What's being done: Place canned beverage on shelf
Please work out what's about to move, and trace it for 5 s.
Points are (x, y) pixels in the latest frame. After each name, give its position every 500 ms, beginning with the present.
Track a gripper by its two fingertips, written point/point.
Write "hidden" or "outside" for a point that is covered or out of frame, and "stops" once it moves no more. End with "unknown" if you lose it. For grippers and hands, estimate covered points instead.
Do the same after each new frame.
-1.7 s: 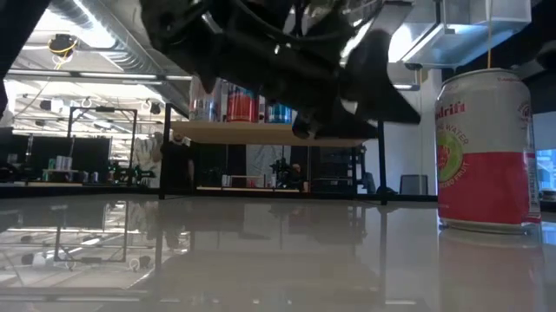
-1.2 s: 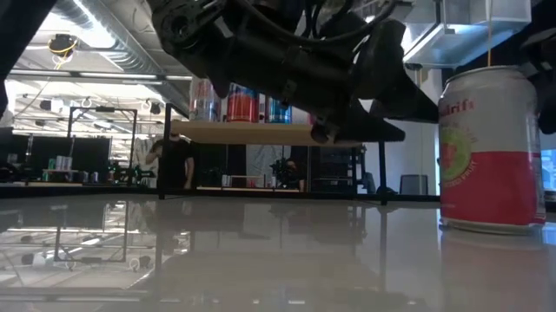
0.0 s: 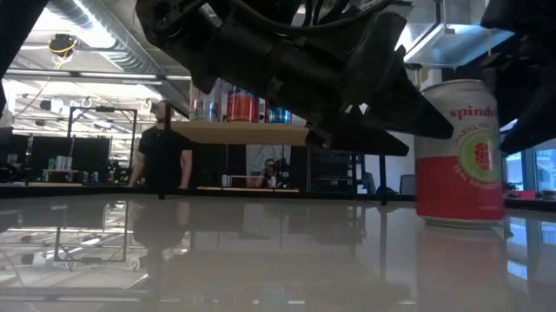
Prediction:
pink and white Spindrift can: (459, 154) (458, 154) (457, 154) (457, 154) (457, 154) (457, 154) (457, 154) (457, 154) (455, 155) (450, 155) (443, 146)
robot's left gripper: (409, 149)/(450, 130) (374, 144)/(404, 130) (359, 148)/(390, 143) (361, 146)/(392, 140) stops
robot's right gripper: (501, 147)/(471, 137) (537, 65)/(488, 77) (499, 29)/(452, 51) (503, 42)/(450, 66) (468, 57)/(430, 78) (463, 78)/(427, 93) (461, 104)/(426, 112) (460, 103)/(425, 112) (459, 105)/(417, 113) (467, 136)/(426, 138) (458, 122)/(424, 125)

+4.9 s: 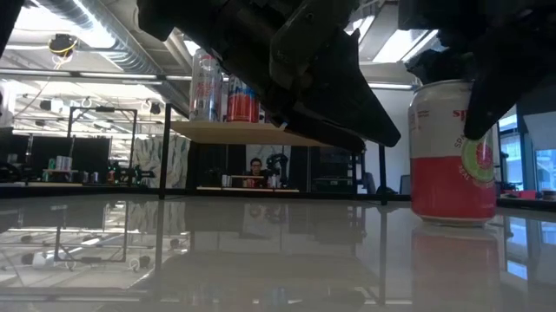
pink and white Spindrift can: (453, 153) (402, 114) (352, 75) (327, 76) (326, 89) (326, 94) stops
robot's left gripper: (364, 147)/(394, 139) (363, 147)/(396, 134) (340, 123)/(371, 111) (331, 140)/(355, 138) (331, 147)/(351, 149) (312, 95)/(325, 86) (234, 35)/(238, 18) (192, 84)/(186, 65) (181, 100)/(175, 84) (167, 97)/(156, 77) (164, 100)/(157, 85)
robot's right gripper: (460, 133)/(426, 135) (409, 31)/(386, 43) (338, 24)/(340, 32) (326, 71)/(331, 78) (324, 87)/(329, 90) (348, 35)/(351, 46) (375, 4)/(376, 19) (377, 47)/(379, 57) (390, 70)/(383, 84) (409, 77)/(402, 93) (416, 93)/(411, 103)

